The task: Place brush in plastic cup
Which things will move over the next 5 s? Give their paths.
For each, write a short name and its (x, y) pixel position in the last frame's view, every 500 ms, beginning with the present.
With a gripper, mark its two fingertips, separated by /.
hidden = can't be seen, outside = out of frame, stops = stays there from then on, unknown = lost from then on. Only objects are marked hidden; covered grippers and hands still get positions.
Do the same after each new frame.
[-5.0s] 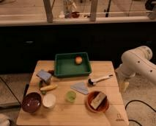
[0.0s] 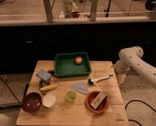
robot's right gripper: (120, 83)/(112, 69) (120, 82)/(111, 68) (119, 81)/(111, 68) (119, 81)/(110, 68) (117, 81)/(108, 69) (115, 82)/(106, 70) (114, 83)/(104, 71) (113, 84)/(103, 72) (112, 85)/(103, 73) (112, 85)/(103, 74) (112, 86)/(103, 74)

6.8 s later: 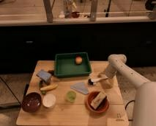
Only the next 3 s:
white dish brush with black bristles: (100, 80) (100, 80) (99, 81) (99, 82) (99, 82) stops
robot's right gripper: (110, 86)/(100, 76) (106, 83)/(102, 80) (104, 81)/(103, 81) (103, 81)/(102, 80) (105, 80)/(104, 80) (105, 81)/(104, 80) (104, 82)/(103, 81)

